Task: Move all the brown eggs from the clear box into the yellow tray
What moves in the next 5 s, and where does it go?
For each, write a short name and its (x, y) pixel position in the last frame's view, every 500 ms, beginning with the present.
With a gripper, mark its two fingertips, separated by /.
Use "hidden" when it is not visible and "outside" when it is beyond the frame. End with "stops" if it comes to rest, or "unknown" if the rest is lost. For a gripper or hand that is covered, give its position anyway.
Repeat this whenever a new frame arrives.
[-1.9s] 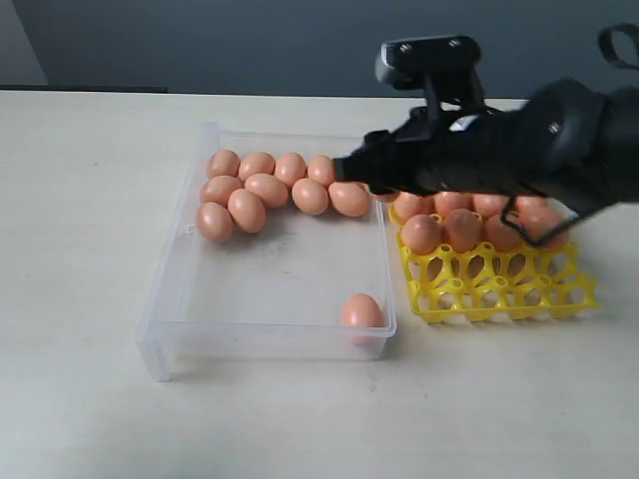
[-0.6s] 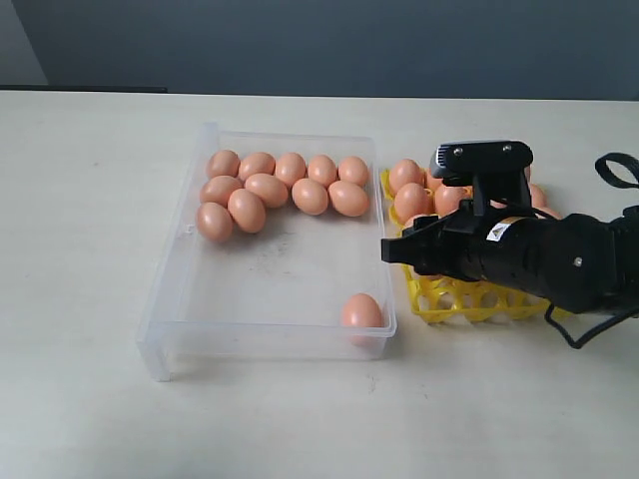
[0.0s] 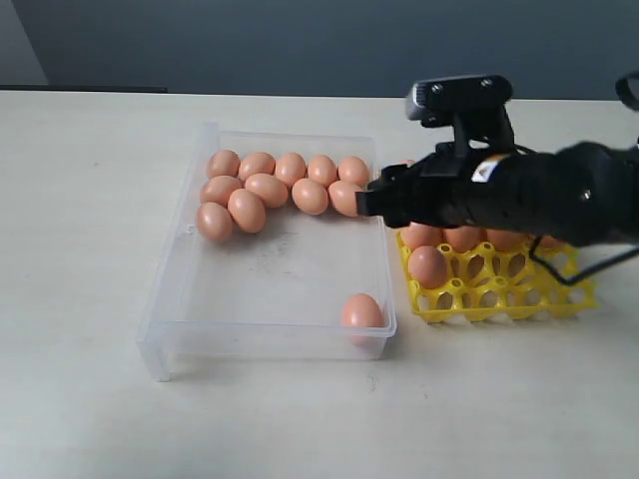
brown egg: (310, 197) (310, 197) (310, 197) (297, 177) hidden hidden hidden hidden (472, 263) stops
robot's right gripper: (369, 196)/(418, 186) (292, 174)/(331, 154) (282, 200)/(315, 178) (285, 204)/(314, 188) (333, 138)/(374, 131) (453, 211)/(500, 210) (450, 234)/(495, 232) (448, 235)/(495, 232) (430, 224)/(481, 218) (317, 149)/(361, 134) (309, 194)/(341, 170)

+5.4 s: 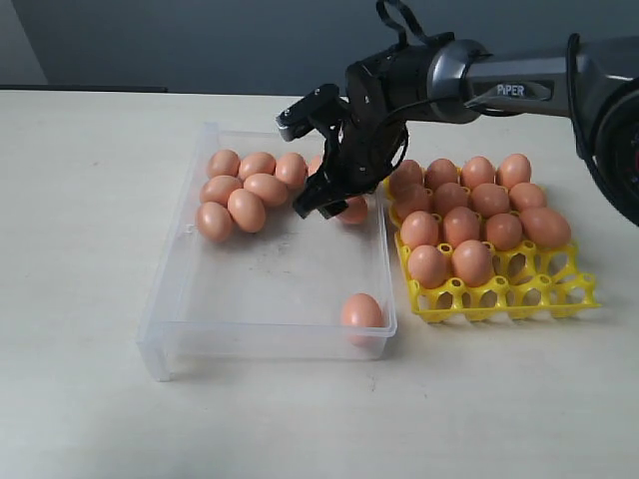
brown egg: (348, 207) (394, 182) (439, 157) hidden hidden hidden hidden (512, 258) hidden hidden (516, 261)
robot's right gripper: (323, 215)/(354, 190) (279, 141)/(316, 131) (406, 159)/(451, 157) (490, 209)/(537, 217) (504, 227)/(553, 233) (499, 235)/(548, 239) (501, 220)/(550, 226) (501, 218)/(550, 222) (503, 231)/(552, 233) (492, 231)/(545, 230) (454, 207)/(505, 202)

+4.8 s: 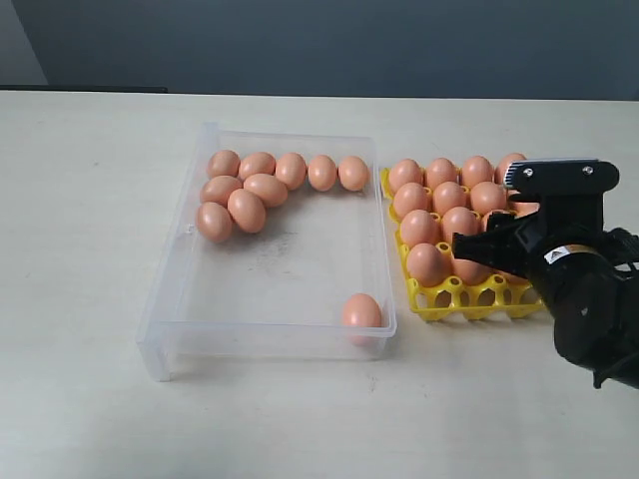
brown egg: (247, 211) (247, 211) (247, 211) (251, 211) (260, 203) (295, 176) (459, 141) (497, 173) (534, 206) (563, 233) (559, 241)
robot's right gripper: (494, 222)/(549, 220) (342, 183)/(385, 170) (251, 196)/(286, 177) (232, 206)/(266, 190) (236, 228)/(266, 213) (267, 186)/(302, 176) (429, 156)/(476, 152) (515, 199)/(564, 204) (550, 223)/(600, 233) (537, 238)/(585, 245) (534, 246)/(582, 253)

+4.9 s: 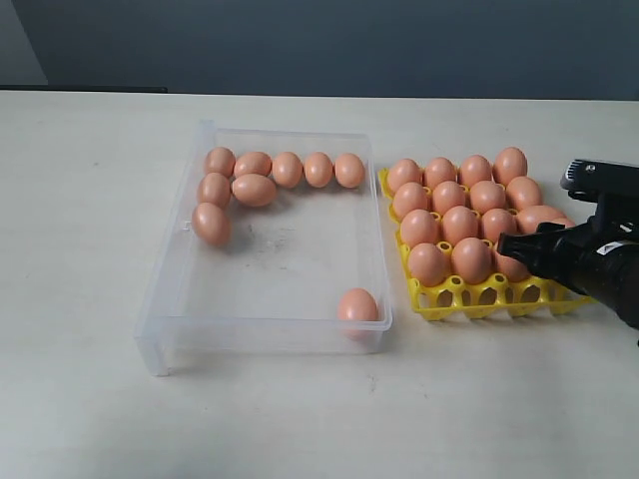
brown egg: (426, 264) (421, 261) (418, 261) (414, 259) (414, 259) (414, 259) (414, 259) (414, 259) (414, 259) (413, 259) (408, 257)
brown egg: (471, 260) (466, 259) (463, 259) (458, 259) stops
brown egg: (513, 259) (509, 259) (505, 260) (501, 261) stops
brown egg: (559, 241) hidden hidden hidden hidden (548, 257) hidden (549, 261) (550, 260) (549, 261) (545, 262)
brown egg: (543, 225) (541, 226) (540, 228) (538, 231) (538, 231) (538, 231) (538, 231) (538, 231) hidden (536, 231) (528, 231)
robot's right gripper: (534, 245)/(583, 252) (529, 254)/(577, 261) (527, 258)/(575, 265) (522, 260)/(578, 268) (525, 254)/(582, 261) (534, 241)/(589, 247) (524, 255)/(579, 261) (523, 247)/(577, 253) (526, 218)/(581, 225) (558, 159)/(558, 159) (558, 234)/(558, 234)

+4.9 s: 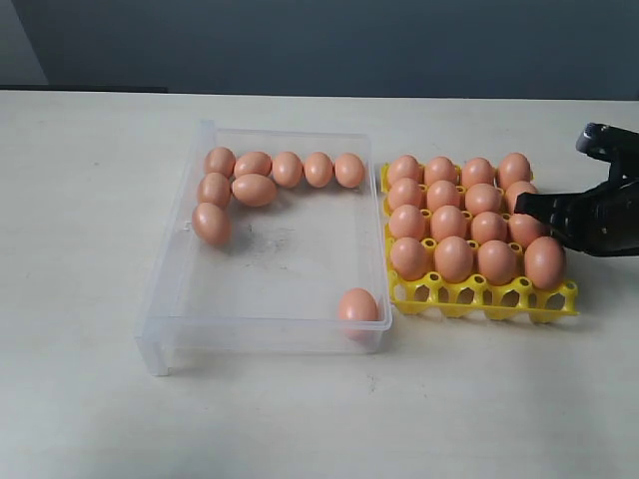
robot's right gripper: (556, 240)/(556, 240) (565, 212)/(565, 212) (541, 216)/(541, 216) (546, 192)/(546, 192) (525, 225)/(525, 225) (534, 223)/(534, 223) (542, 240)/(542, 240) (541, 269)/(541, 269) (538, 281)/(538, 281) (546, 231)/(546, 231) (531, 155)/(531, 155)

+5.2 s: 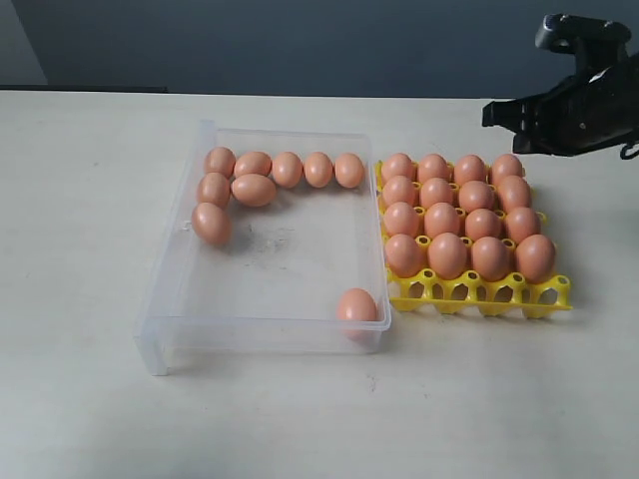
brown egg: (403, 255) (408, 255) (414, 254) stops
brown egg: (447, 255) (451, 253) (456, 251) stops
brown egg: (490, 258) (494, 255) (498, 251) stops
brown egg: (535, 257) (538, 253) (541, 248) stops
robot's right gripper: (518, 148)/(518, 148) (513, 180)/(513, 180) (520, 154)/(520, 154) (524, 140)/(524, 140) (516, 155)/(516, 155) (427, 133)/(427, 133) (426, 149)/(426, 149) (430, 131)/(430, 131) (467, 148)/(467, 148) (427, 215)/(427, 215) (400, 233)/(400, 233)

